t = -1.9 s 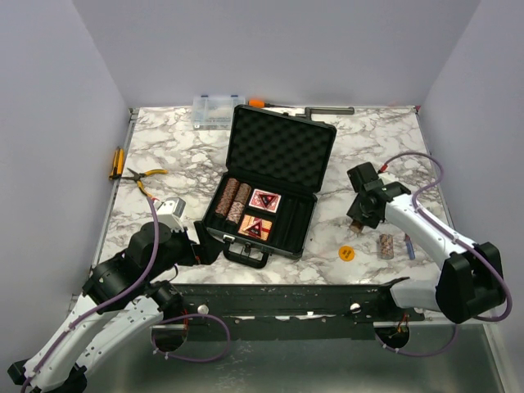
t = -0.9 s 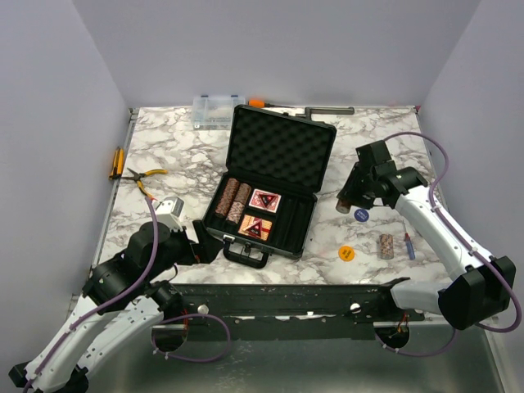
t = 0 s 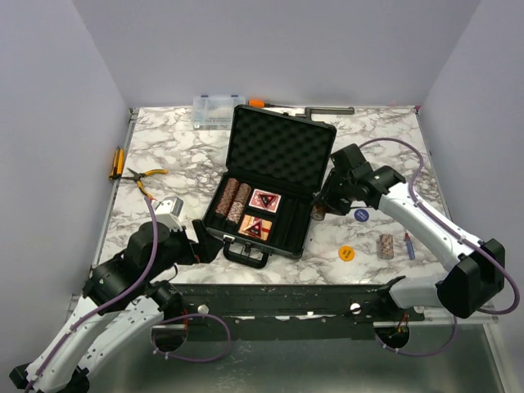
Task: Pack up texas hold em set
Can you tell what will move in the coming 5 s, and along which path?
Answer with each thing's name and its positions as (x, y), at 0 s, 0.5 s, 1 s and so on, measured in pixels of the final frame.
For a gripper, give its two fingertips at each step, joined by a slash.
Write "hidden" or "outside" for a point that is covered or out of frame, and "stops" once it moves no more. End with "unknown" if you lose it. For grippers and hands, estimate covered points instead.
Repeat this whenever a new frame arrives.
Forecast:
dark brown chip stack: (319, 210) (301, 217) (290, 210) (287, 208) (288, 209) (288, 208) (287, 208) (287, 208) (287, 208) hidden hidden
robot's right gripper: (315, 204)/(325, 209) (297, 211)/(307, 216) (285, 206)/(295, 211) (282, 205)/(292, 208) (285, 208)/(295, 211) (284, 205)/(294, 208) (285, 204)/(296, 207) (282, 200)/(299, 204) (285, 203)/(298, 206) (281, 226)/(282, 226) (284, 223)/(284, 223)

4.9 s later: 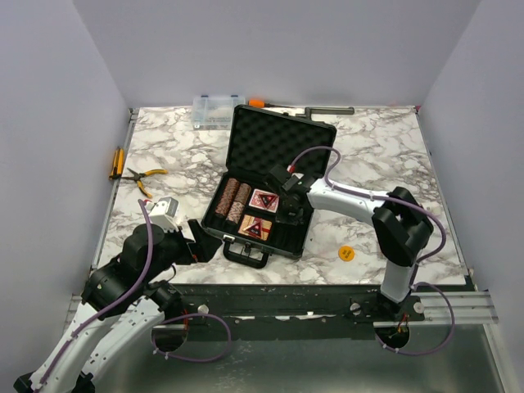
robot's right gripper: (283, 226)/(283, 226) (285, 216)/(285, 216) (282, 210)/(286, 210) (282, 195)/(300, 197) (303, 214)/(328, 217) (324, 231)/(350, 240) (333, 249)/(357, 260) (336, 246)/(356, 258) (337, 245)/(355, 257) (341, 248)/(353, 256) (339, 247)/(351, 253)

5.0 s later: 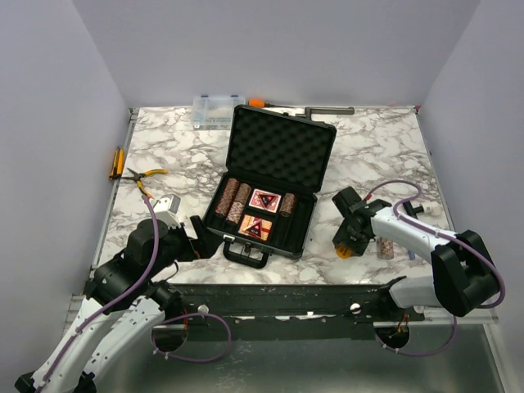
orange big blind button: (344, 251) (341, 246) (339, 242) (334, 231) (331, 226) (331, 226) (331, 225) (331, 225) (324, 223) stops
robot's right gripper: (339, 247)/(351, 253) (337, 242)/(348, 248) (334, 236)/(346, 241) (335, 229)/(343, 232) (327, 223)/(347, 231) (323, 225)/(343, 232) (324, 224)/(340, 229) (326, 224)/(338, 228) (328, 224)/(340, 228) (332, 221)/(341, 224) (320, 217)/(337, 223)

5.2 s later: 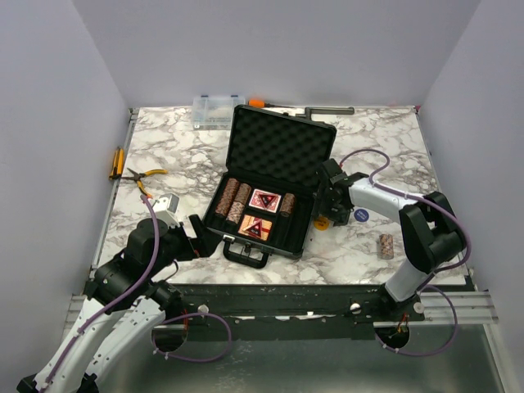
robot's right gripper: (316, 218)/(334, 224) (315, 219)/(334, 224) (320, 221)/(336, 226) (326, 225)/(343, 229) (338, 231)/(355, 235) (364, 207)/(386, 225) (387, 223)/(403, 247) (384, 231)/(393, 257) (386, 229)/(390, 257) (386, 232)/(387, 259) (389, 238)/(389, 256)

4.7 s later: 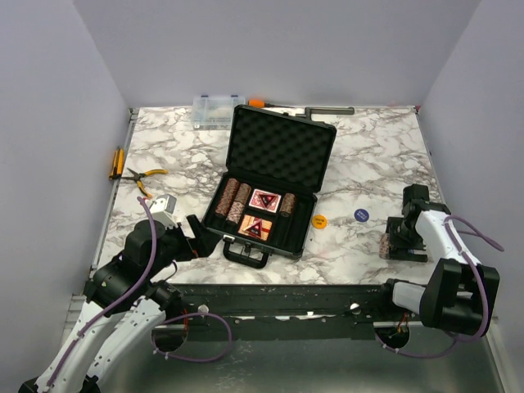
brown and white chip stack: (386, 246) (389, 233) (387, 218) (362, 199) (333, 192) (308, 200) (305, 202) (304, 204) (303, 206) stops
robot's right gripper: (389, 235)/(389, 258) (390, 234)/(391, 253) (391, 207)/(392, 227) (376, 192)/(377, 213) (325, 182)/(328, 203) (310, 190)/(312, 210) (307, 194)/(308, 214) (306, 195)/(307, 214) (306, 191)/(306, 217) (307, 184)/(311, 212) (315, 179)/(334, 198)

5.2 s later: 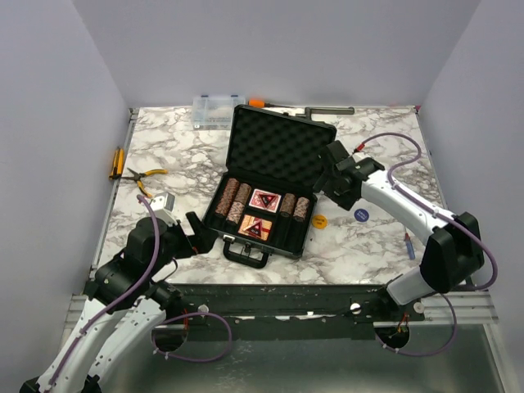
black poker case: (269, 185) (269, 185) (237, 178) (233, 178) stops
dark brown chip stack: (287, 205) (287, 205) (256, 197) (252, 196) hidden (252, 196) stops
brown and white chip stack: (301, 209) (301, 209) (270, 200) (265, 199) hidden hidden hidden (265, 199) stops
robot's left gripper: (190, 236)/(216, 232) (191, 235)/(218, 233) (198, 234)/(224, 233) (218, 221)/(244, 223) (280, 203)/(303, 214) (308, 208)/(327, 222) (310, 216)/(326, 227) (310, 215)/(324, 226) (313, 217)/(326, 227) stops
robot's right gripper: (321, 192)/(339, 203) (314, 208)/(327, 212) (284, 199)/(296, 203) (298, 165)/(319, 174) (345, 131)/(370, 149) (367, 131)/(390, 151) (356, 136)/(380, 155) (356, 140)/(379, 158) stops

